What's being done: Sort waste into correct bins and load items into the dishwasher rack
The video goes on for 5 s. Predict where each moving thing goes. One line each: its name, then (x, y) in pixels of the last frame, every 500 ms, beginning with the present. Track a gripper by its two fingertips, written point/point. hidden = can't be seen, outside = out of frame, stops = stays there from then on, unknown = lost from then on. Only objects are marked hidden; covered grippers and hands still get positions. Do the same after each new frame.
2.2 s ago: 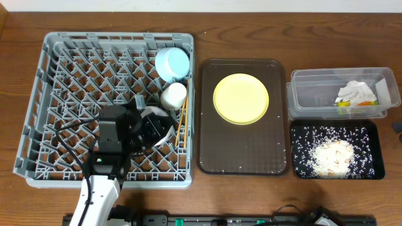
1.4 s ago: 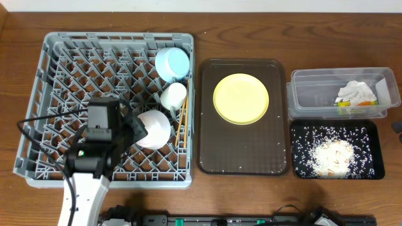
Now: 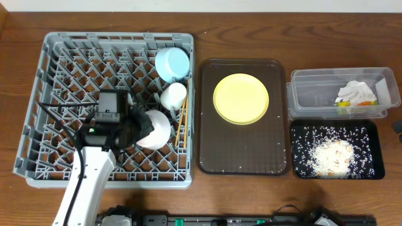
robot's left gripper: (145, 126)/(146, 125) (157, 110)/(157, 109) (157, 114)/(158, 114) (147, 124)/(148, 124) (154, 116)/(155, 116) (174, 119)/(175, 119) (156, 116)/(157, 115) (151, 119)/(152, 119) (156, 115)/(157, 115) (181, 115)/(185, 115) (185, 121)/(193, 121)

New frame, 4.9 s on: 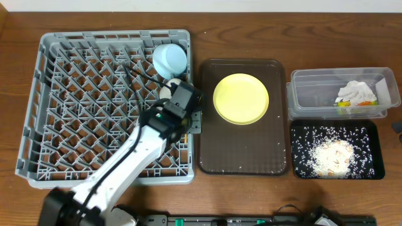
yellow plate: (241, 99) (241, 99) (241, 99) (241, 99) (241, 99) (241, 99) (241, 101) (244, 118) (247, 130) (251, 140) (248, 140)
robot's left gripper: (184, 119)/(196, 119) (188, 129)/(191, 128) (187, 129)/(197, 128) (217, 91)/(232, 92) (232, 119)/(242, 120) (244, 144)/(246, 145) (248, 119)/(249, 119) (249, 133)/(249, 134) (253, 158)/(259, 160) (223, 127)/(233, 128) (212, 135)/(222, 136)

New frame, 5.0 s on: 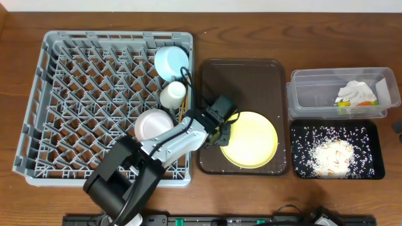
yellow plate: (248, 140) (245, 122) (201, 84) (124, 49) (110, 60) (125, 65) (140, 71) (145, 74) stops
robot's left gripper: (212, 135)/(222, 136) (223, 139)/(224, 139) (185, 74)/(186, 74) (83, 62)/(84, 62) (99, 61)/(100, 62) (141, 67)/(146, 69) (152, 72)/(174, 77) (97, 70)/(130, 60) stops
robot's right gripper: outside outside outside outside outside outside outside outside outside outside (392, 104)/outside

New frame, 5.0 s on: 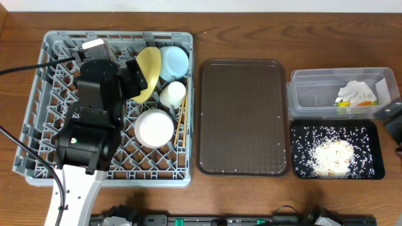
robot's left gripper: (96, 71)/(131, 60) (96, 71)/(131, 60) (96, 71)/(131, 60) (96, 71)/(131, 60) (96, 71)/(131, 60) (96, 71)/(131, 60) (96, 71)/(131, 60) (96, 71)/(131, 60) (86, 86)/(123, 75) (40, 151)/(81, 137) (5, 206)/(41, 190)
robot's right gripper: (392, 104)/outside (353, 120)/(391, 140) (350, 156)/(389, 168) (340, 132)/(373, 135) (311, 119)/(341, 118) (292, 126)/(321, 128) stops

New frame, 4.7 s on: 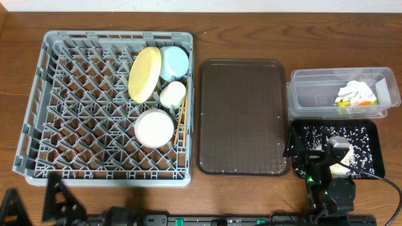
robot's left gripper: (17, 183)/(57, 168) (6, 196)/(35, 184) (45, 143)/(63, 135) (80, 125)/(98, 117) (99, 132)/(117, 120) (103, 136)/(121, 122) (110, 123)/(141, 121) (122, 126)/(153, 130) stops

